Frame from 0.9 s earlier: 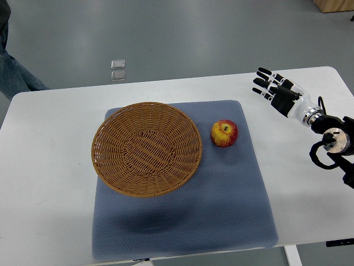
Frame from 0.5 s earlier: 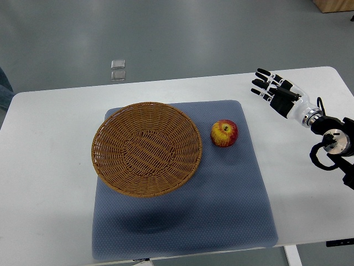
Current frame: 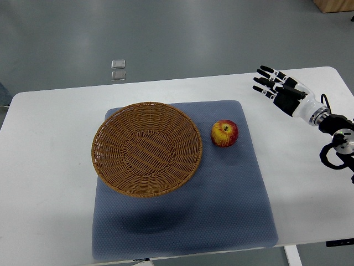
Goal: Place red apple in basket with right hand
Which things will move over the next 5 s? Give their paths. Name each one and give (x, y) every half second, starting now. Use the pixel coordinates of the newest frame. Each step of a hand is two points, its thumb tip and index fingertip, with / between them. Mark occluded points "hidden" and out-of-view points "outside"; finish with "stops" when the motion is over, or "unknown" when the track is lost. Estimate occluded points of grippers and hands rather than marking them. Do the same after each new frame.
red apple: (224, 134) (224, 134) (224, 134) (224, 134) (224, 134) (226, 134) (227, 131) (193, 111) (167, 114) (152, 134) (151, 137)
black and white robot hand: (276, 89)/(261, 67) (259, 103)/(248, 79) (241, 118)/(235, 91) (231, 134)/(225, 105) (223, 140)/(215, 110) (222, 145)/(214, 115) (221, 143)/(214, 119) (187, 125)/(178, 100) (161, 131)/(147, 102) (145, 156)/(124, 122) (176, 127)/(164, 98)

